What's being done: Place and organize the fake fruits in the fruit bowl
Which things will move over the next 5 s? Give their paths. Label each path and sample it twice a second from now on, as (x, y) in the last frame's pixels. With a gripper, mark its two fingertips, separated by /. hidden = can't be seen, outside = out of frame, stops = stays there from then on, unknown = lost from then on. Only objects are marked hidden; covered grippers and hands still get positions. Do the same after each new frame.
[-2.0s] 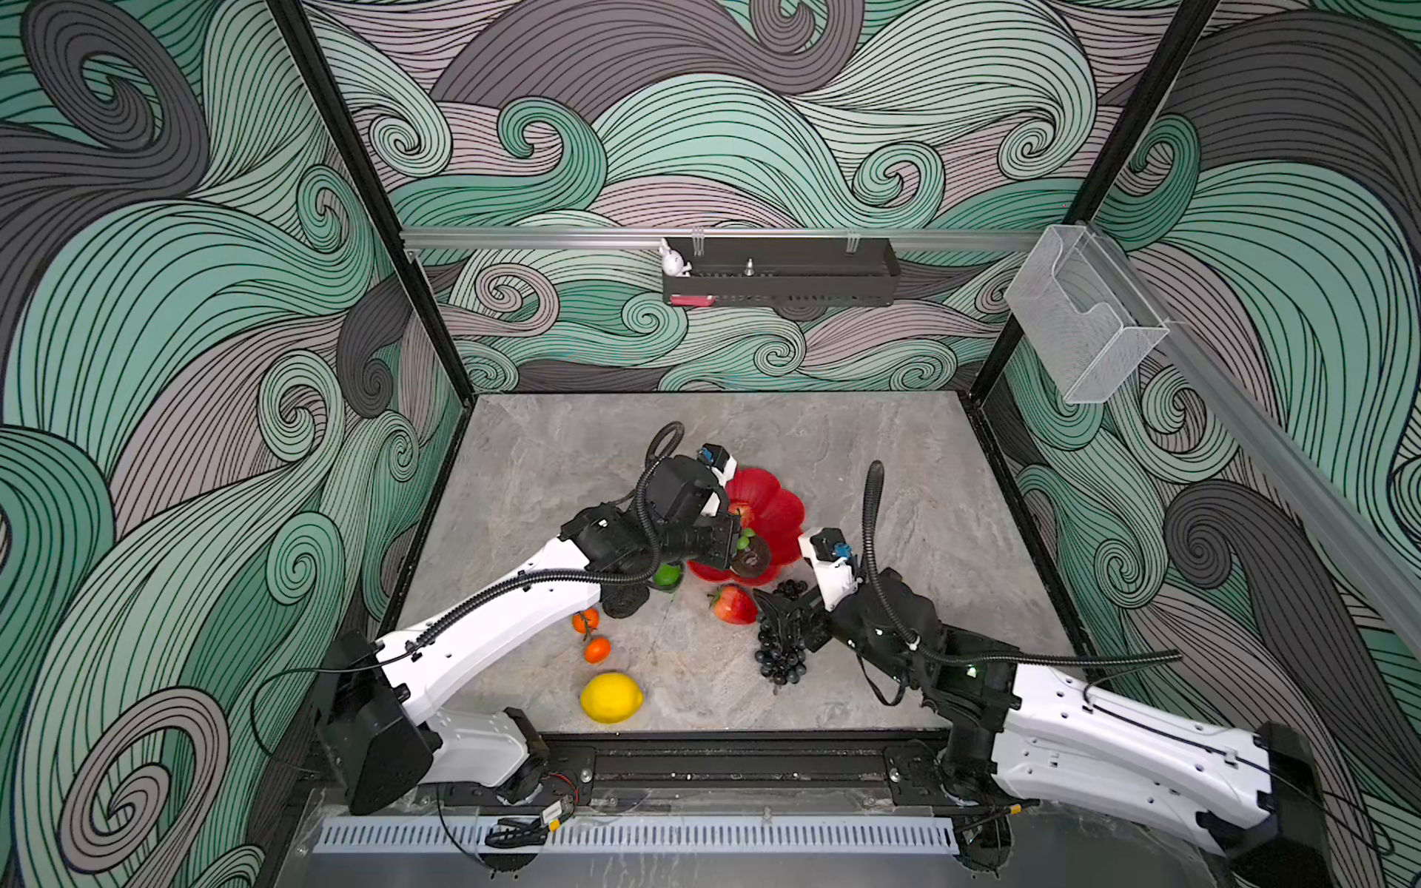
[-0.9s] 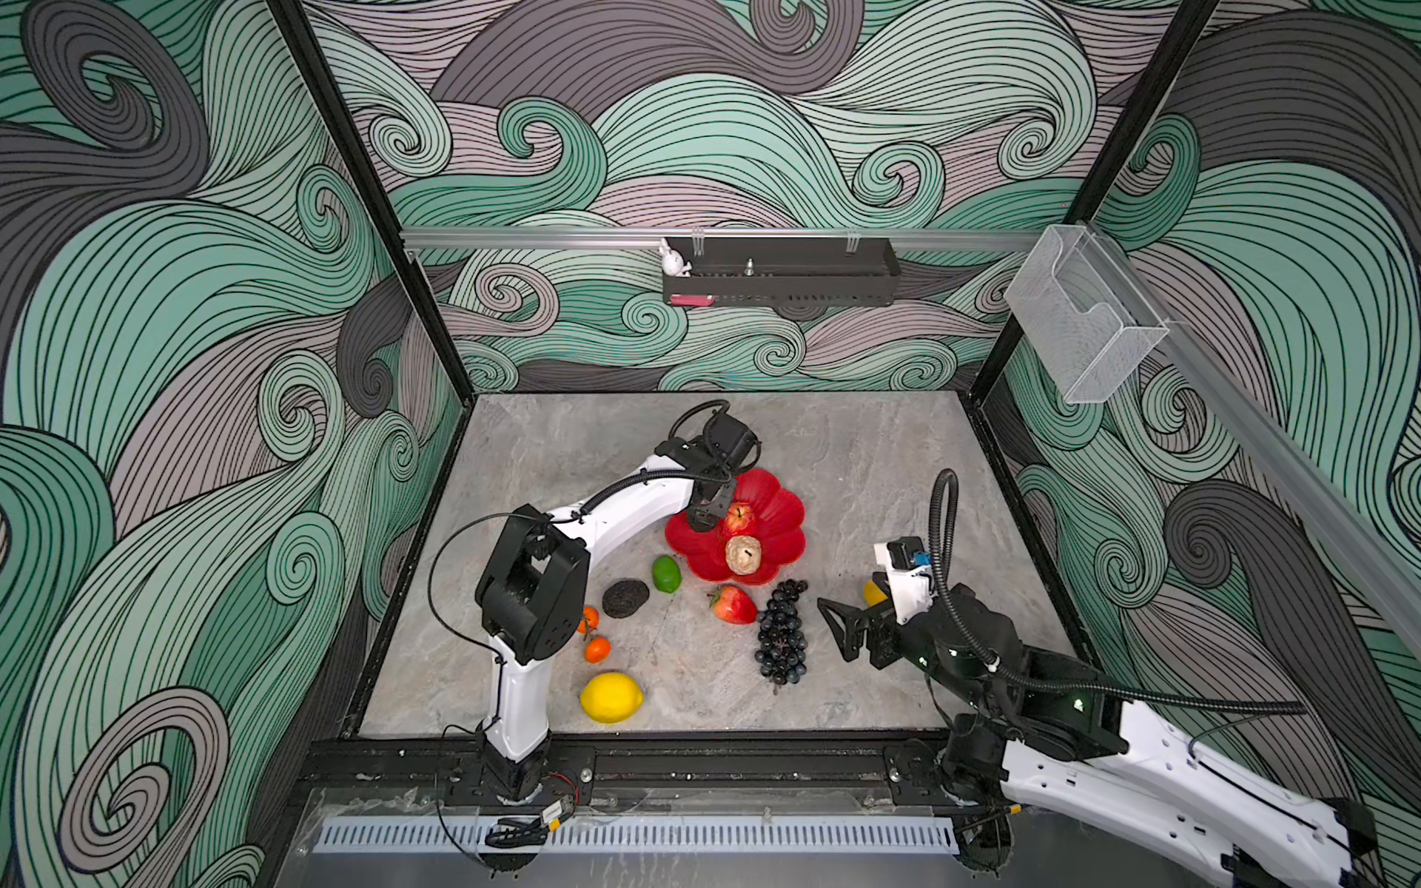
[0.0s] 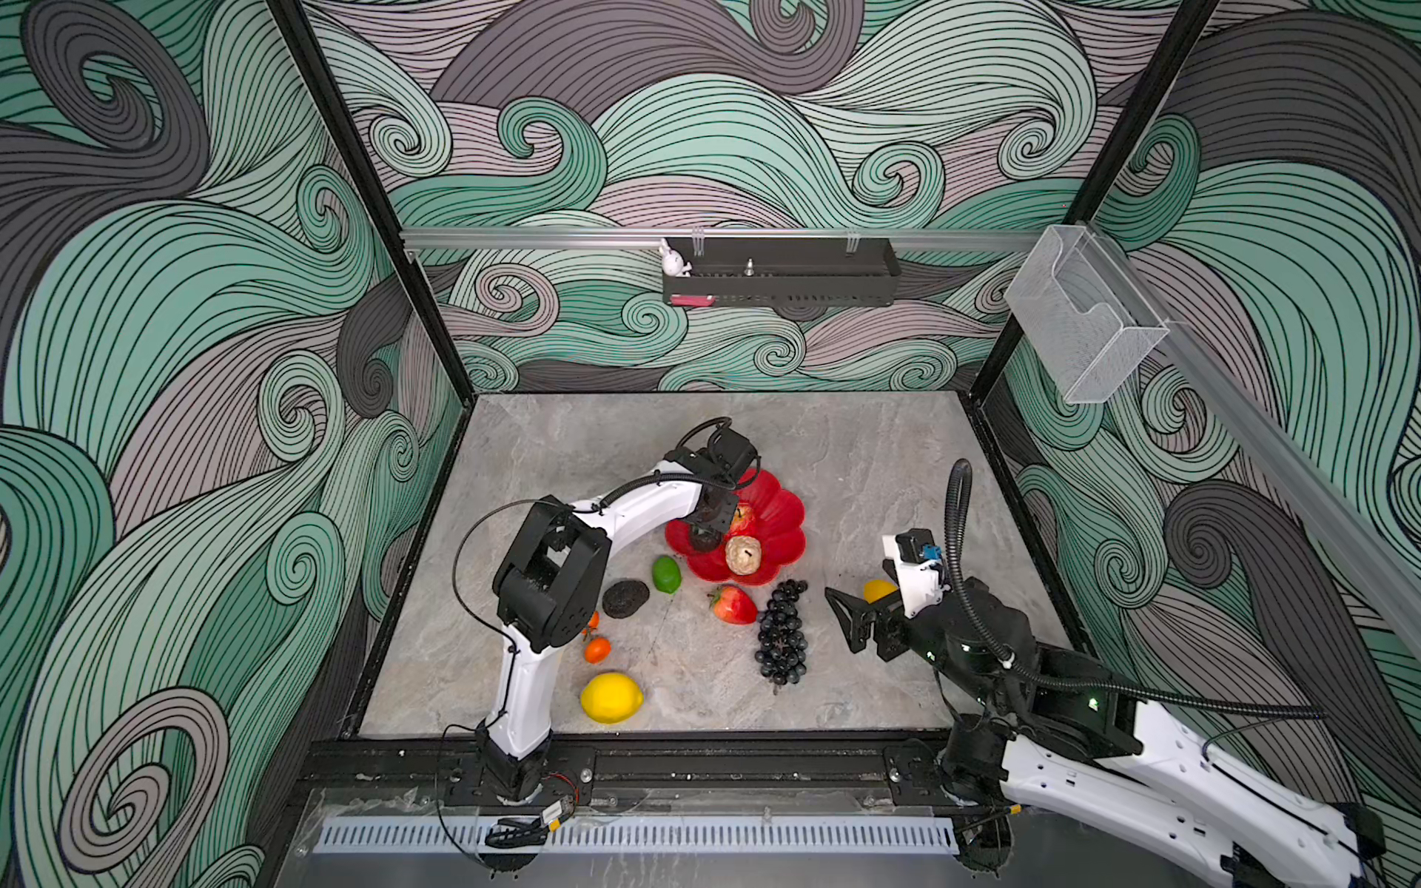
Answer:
dark avocado: (626, 597) (626, 597) (626, 597) hidden hidden (626, 597) (626, 597) hidden hidden hidden (712, 585)
robot's left gripper: (699, 513)/(709, 517) (689, 515)/(709, 521) (669, 525)/(695, 529) (625, 591)/(665, 591) (588, 605)/(644, 608) (598, 592)/(652, 598) (612, 607)/(655, 609) (619, 611)/(658, 611) (624, 616)/(652, 616) (640, 592)/(667, 594) (716, 589)/(738, 609)
robot's right gripper: (827, 591)/(881, 565) (838, 583)/(896, 563) (826, 595)/(882, 582) (799, 612)/(852, 597) (793, 616)/(845, 600) (796, 615)/(848, 599) (799, 616)/(850, 600) (797, 617)/(849, 601) (796, 617)/(848, 602) (787, 615)/(838, 603) (770, 595)/(815, 592)

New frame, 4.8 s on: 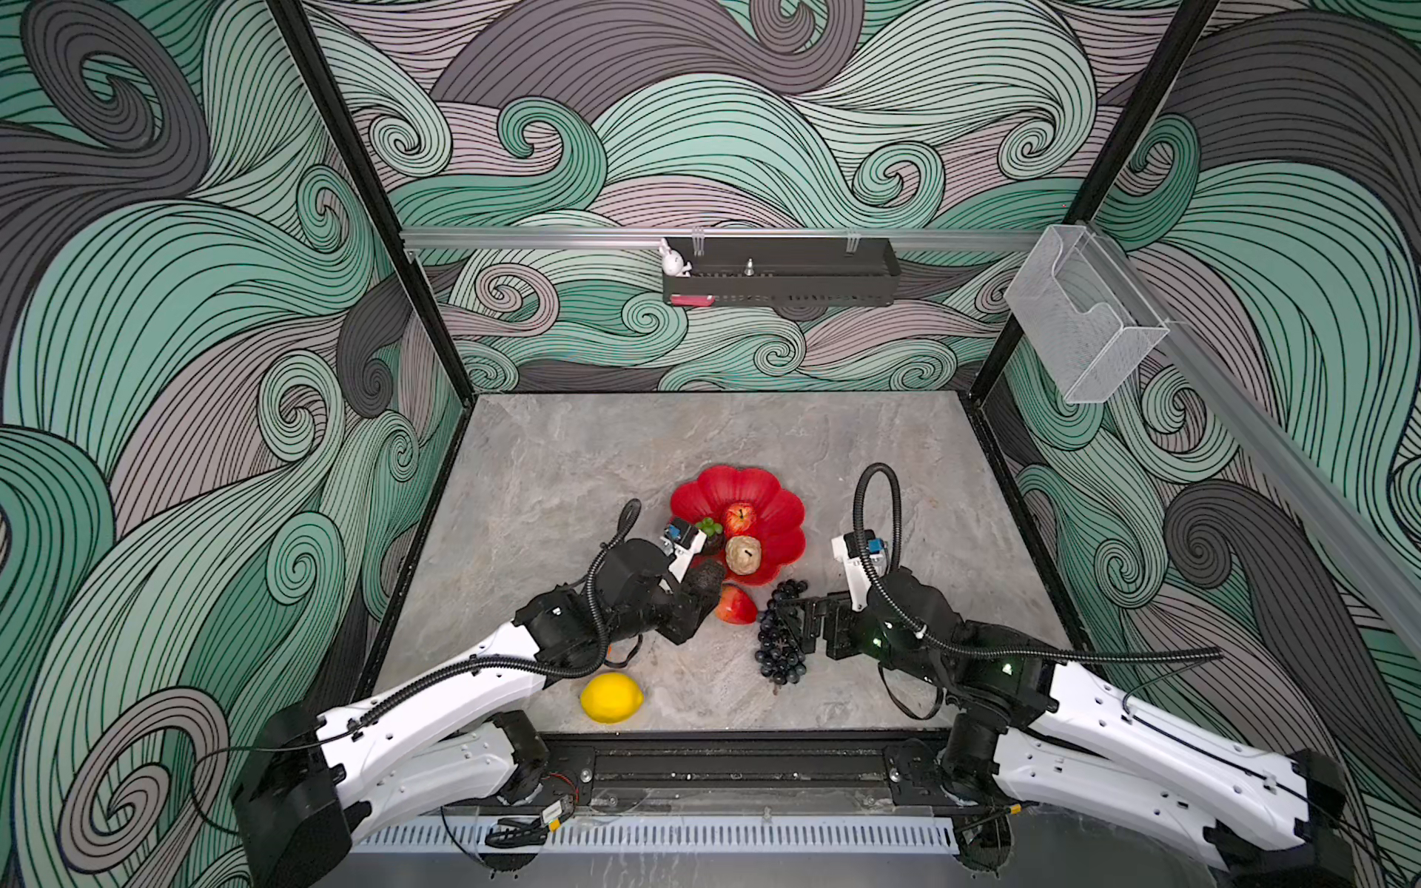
dark avocado: (704, 579) (725, 594) (741, 607) (739, 608) (740, 603) (776, 565) (788, 532) (779, 526) (772, 522) stops
robot's left gripper: (692, 584)/(716, 599) (736, 591)/(753, 617) (736, 596)/(752, 624) (736, 595)/(751, 622) (723, 578)/(750, 617) (694, 561)/(730, 599) (659, 546)/(704, 576) (651, 544)/(697, 572) stops
robot's right gripper: (778, 606)/(826, 599) (751, 592)/(792, 594) (729, 602)/(766, 608) (716, 603)/(743, 607) (717, 596)/(740, 597) (776, 555)/(802, 555) (772, 534)/(799, 532) (763, 535)/(789, 535) (757, 529)/(783, 530) stops

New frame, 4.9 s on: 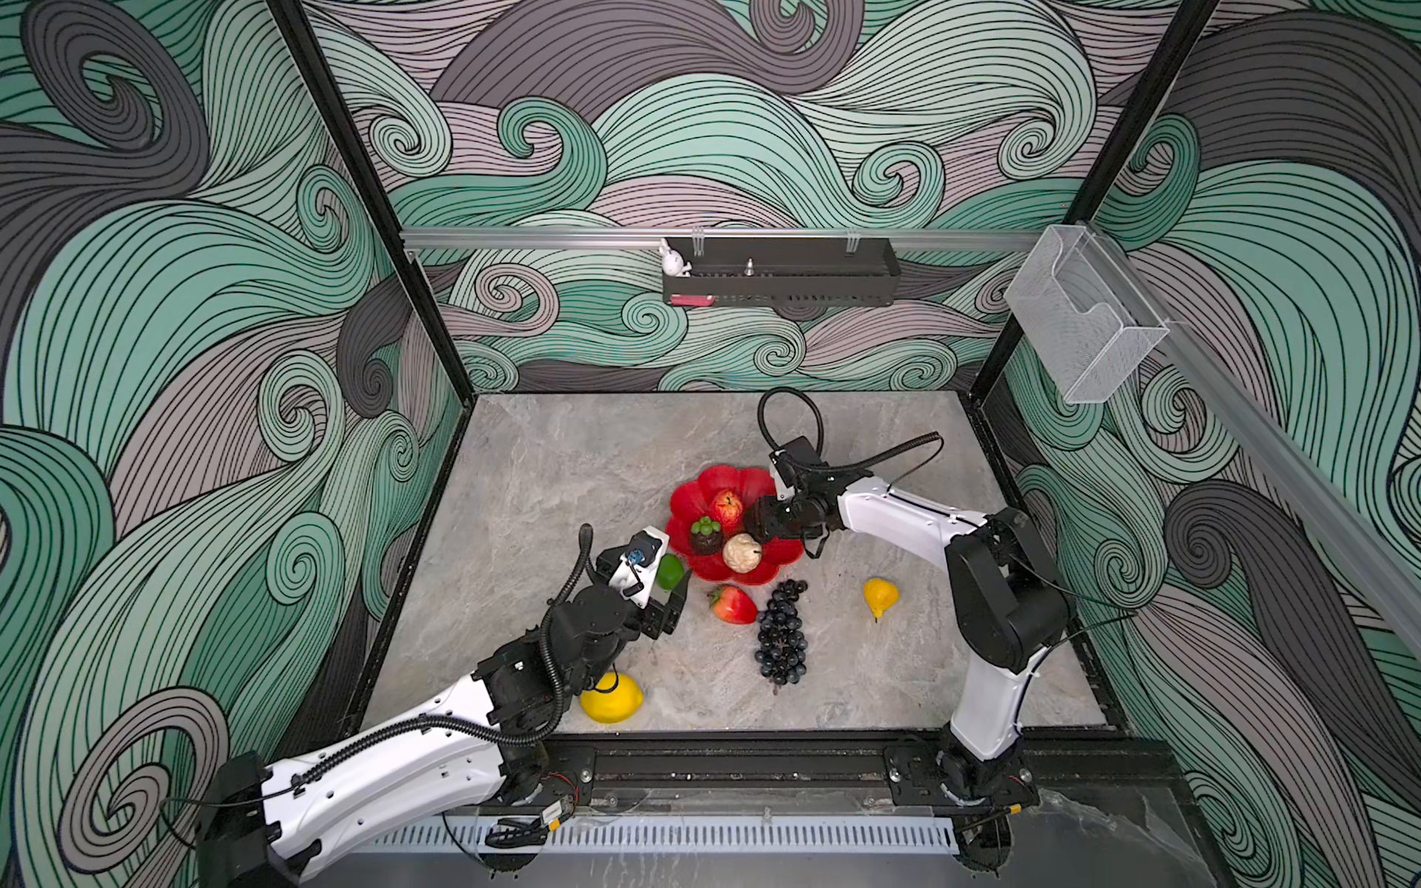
yellow lemon: (611, 697) (611, 697) (611, 697) (611, 697) hidden hidden hidden hidden (630, 688) stops
robot's left gripper: (643, 543)/(691, 570) (641, 544)/(688, 571) (636, 547)/(684, 571) (637, 551)/(684, 569) (602, 639)/(653, 635) (574, 698)/(629, 686) (578, 724)/(641, 703) (597, 709)/(653, 689) (607, 685)/(660, 675) (611, 679)/(666, 678) (615, 687)/(661, 687)
robot's right gripper: (754, 525)/(784, 527) (756, 522)/(785, 523) (779, 521)/(813, 521) (830, 580)/(870, 584) (827, 588)/(871, 593) stops

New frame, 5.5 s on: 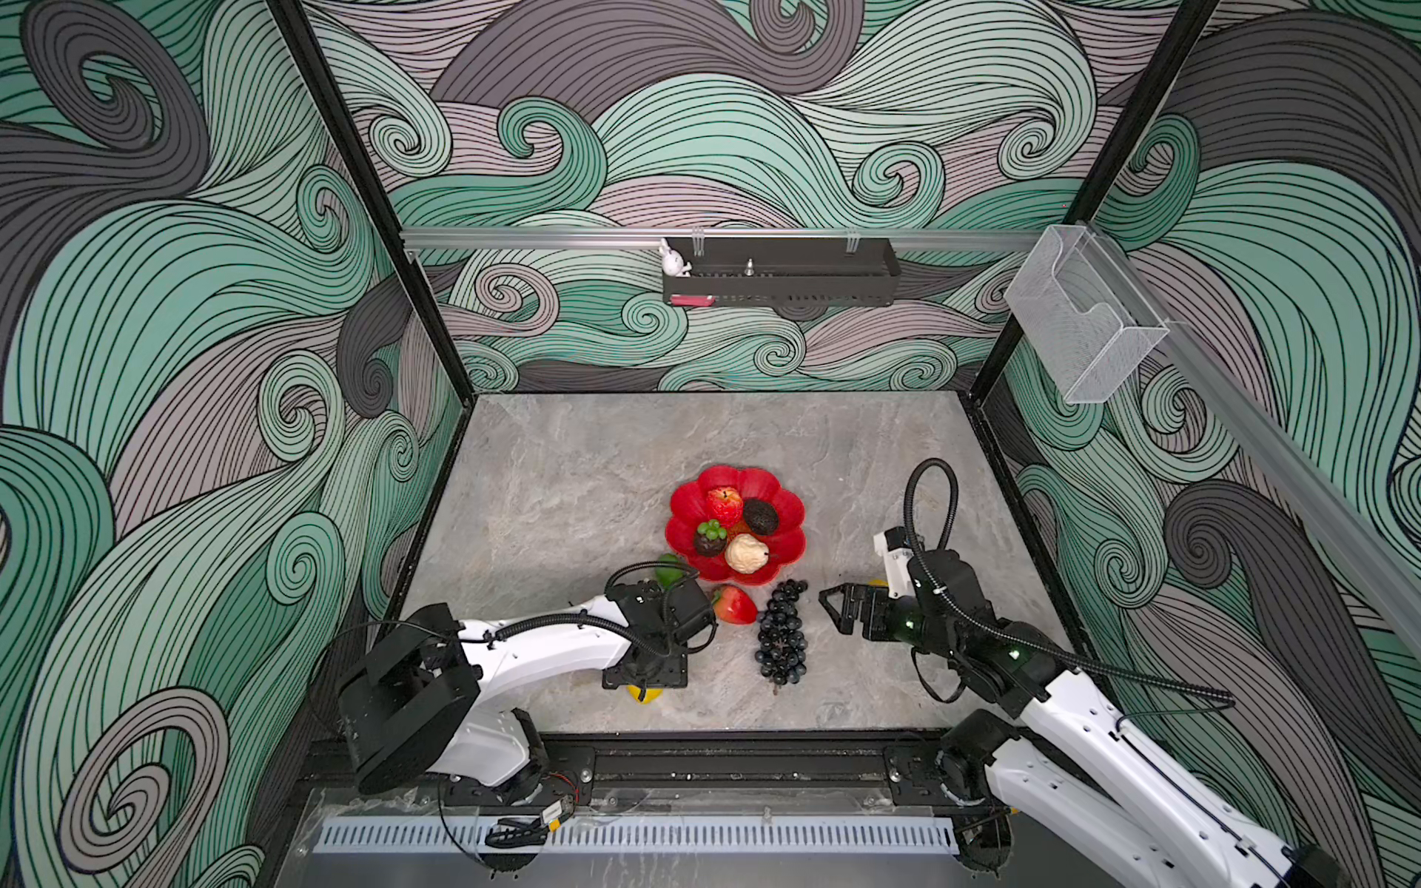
yellow lemon: (642, 679) (649, 676) (681, 635) (719, 586) (735, 593) (744, 601) (743, 606) (742, 612) (742, 598) (743, 556) (735, 519)
robot's left gripper: (623, 675)/(672, 674) (634, 668)/(672, 668) (660, 624)/(694, 629) (709, 583)/(738, 602) (732, 572)/(755, 601) (746, 588)/(764, 622) (750, 593)/(767, 629) (749, 598)/(766, 634) (739, 584)/(765, 631) (681, 551)/(723, 592) (591, 535)/(647, 548)
robot's right gripper: (821, 597)/(868, 600) (819, 598)/(866, 602) (815, 598)/(862, 604) (796, 600)/(839, 602) (768, 600)/(810, 598) (744, 608)/(784, 605) (736, 611)/(767, 609) (733, 612)/(758, 611) (740, 607)/(766, 606) (768, 544)/(794, 546) (726, 508)/(752, 510)

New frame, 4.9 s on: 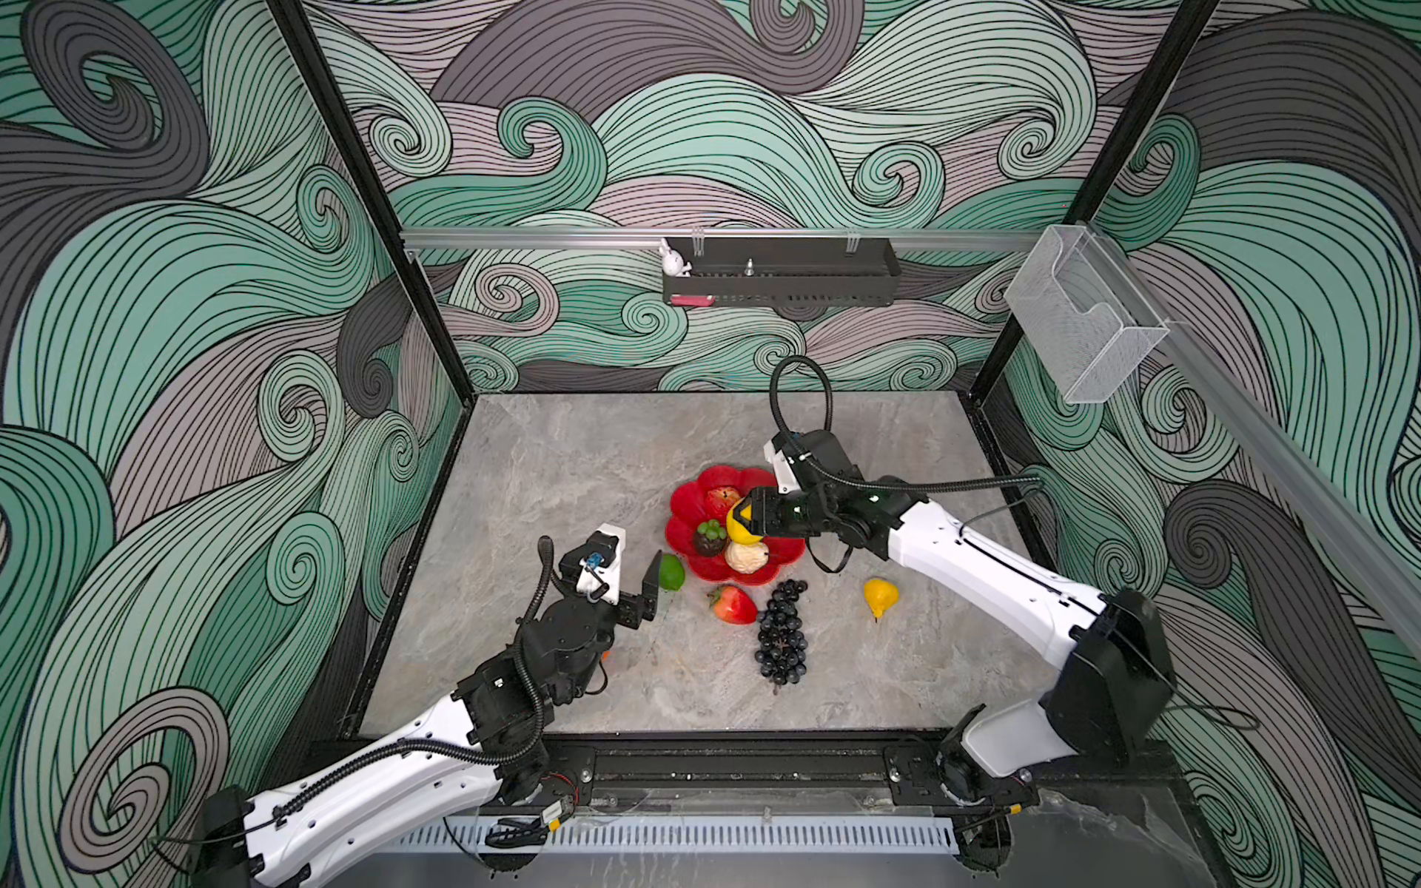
yellow lemon: (744, 522) (699, 511) stops
robot's left gripper: (604, 535)/(659, 552) (577, 536)/(635, 544) (572, 536)/(631, 543) (572, 536)/(630, 543) (569, 536)/(628, 543) (567, 538)/(626, 544) (567, 538)/(626, 544) (576, 539)/(631, 542) (610, 547)/(660, 549) (612, 597)/(661, 597) (603, 612)/(650, 612)
robot's right gripper: (736, 513)/(762, 515) (690, 501)/(716, 501) (680, 500)/(705, 500) (679, 504)/(705, 503) (677, 501)/(705, 499) (676, 501)/(709, 499) (673, 500)/(708, 497) (722, 498)/(767, 487) (819, 580)/(870, 575) (862, 574)/(911, 587) (858, 574)/(901, 588)

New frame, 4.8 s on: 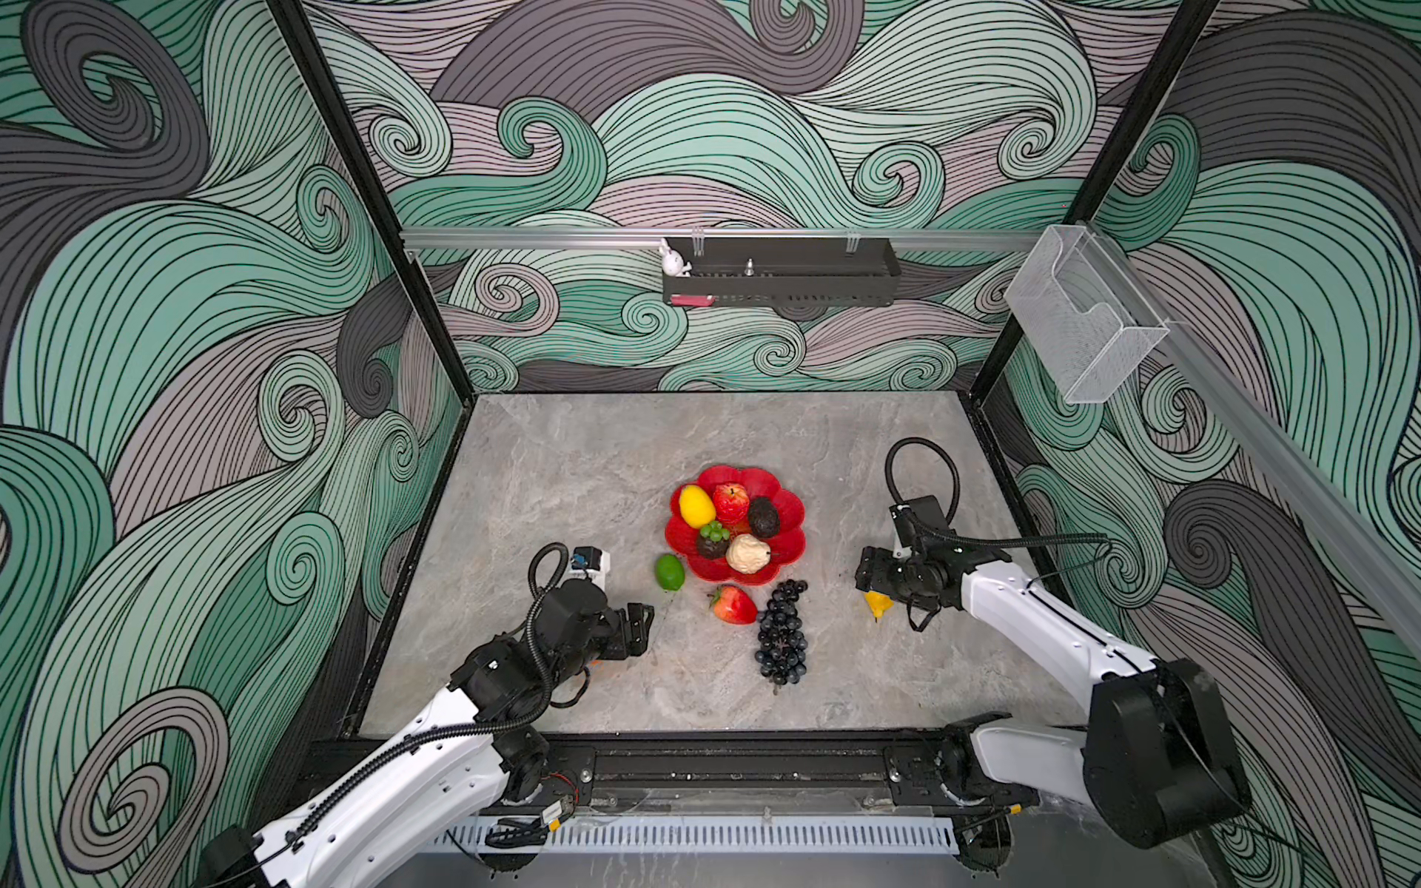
yellow pear: (879, 595) (878, 595) (874, 595) (861, 576) (824, 566) (796, 560) (777, 561) (768, 567) stops
robot's left gripper: (605, 611)/(652, 611) (603, 614)/(649, 613) (605, 614)/(651, 614) (623, 604)/(665, 610) (682, 574)/(717, 596) (729, 563)/(763, 593) (745, 553)/(784, 583) (751, 555)/(782, 579) stops
robot's right gripper: (858, 575)/(901, 589) (859, 583)/(897, 595) (859, 585)/(889, 595) (852, 564)/(878, 575) (818, 551)/(833, 568) (788, 543)/(799, 563) (773, 543)/(781, 564) (764, 551)/(771, 572) (759, 557)/(767, 577) stops

